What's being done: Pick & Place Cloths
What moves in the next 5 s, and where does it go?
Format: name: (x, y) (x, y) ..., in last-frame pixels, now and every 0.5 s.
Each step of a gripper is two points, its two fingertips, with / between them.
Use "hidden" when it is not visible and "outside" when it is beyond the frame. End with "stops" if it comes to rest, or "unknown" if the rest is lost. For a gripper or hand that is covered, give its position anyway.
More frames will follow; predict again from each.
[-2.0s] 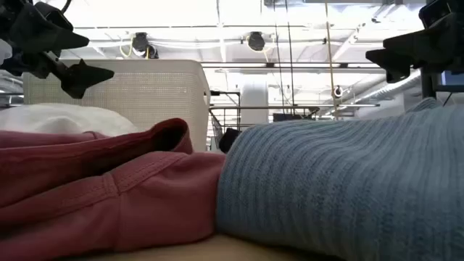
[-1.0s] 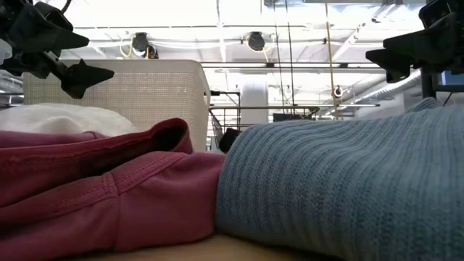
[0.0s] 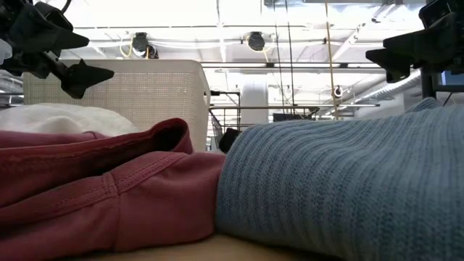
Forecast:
robot's left gripper: (114, 76)/(88, 46) (114, 76)/(88, 46) (116, 75)/(93, 48) (121, 39)/outside (119, 30)/outside (119, 31)/outside (125, 11)/outside outside outside outside outside
robot's right gripper: (387, 65)/(370, 73) (384, 39)/(369, 59) outside/(370, 20) outside/(374, 10) outside outside outside outside/(286, 4) (316, 73)/(293, 81) (343, 143)/(313, 139) (323, 145)/(295, 147)

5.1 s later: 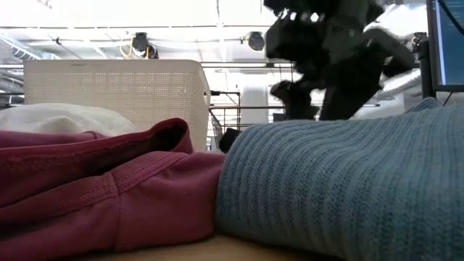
black sock: (254, 144) (248, 144) (249, 144) hidden (240, 64) (240, 47) (239, 27) (229, 27) (220, 26) hidden hidden
robot's right gripper: (321, 153)/(293, 154) (292, 193)/(275, 180) (307, 195)/(301, 191) (321, 171)/(320, 171) (279, 27)/(279, 27) outside outside outside outside outside outside

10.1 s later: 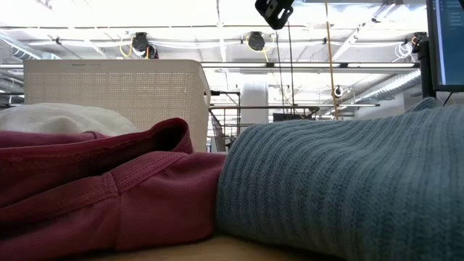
robot's right gripper: outside outside outside outside outside outside/(319, 4) (357, 46)/(349, 52) (363, 98)/(355, 101) (355, 118)/(350, 117) (341, 113)/(338, 111) (333, 128)/(331, 125)

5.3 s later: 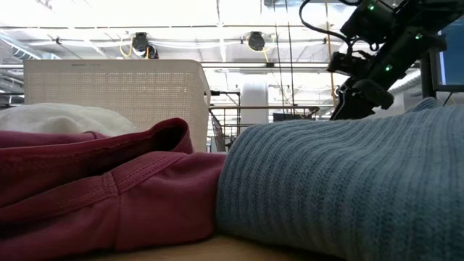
robot's right gripper: (329, 130)/(328, 127) (330, 143)/(329, 140) (326, 151)/(324, 147) (323, 152)/(322, 147) (326, 165)/(324, 158) (332, 170)/(330, 162) (338, 174)/(337, 167) (338, 172)/(339, 170) (327, 140)/(327, 140) (326, 111)/(326, 111) (332, 113)/(332, 113)

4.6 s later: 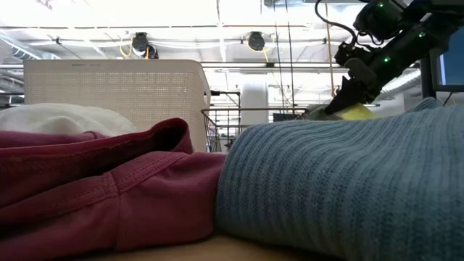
robot's right gripper: (328, 111)/(328, 111) (331, 113)/(332, 113) (330, 111)/(331, 112) (329, 111)/(331, 112) (330, 111)/(330, 111) (333, 108)/(330, 112) (335, 133)/(328, 128) (337, 151)/(329, 140) (328, 144)/(323, 136) (331, 146)/(328, 141) (325, 119)/(325, 119)

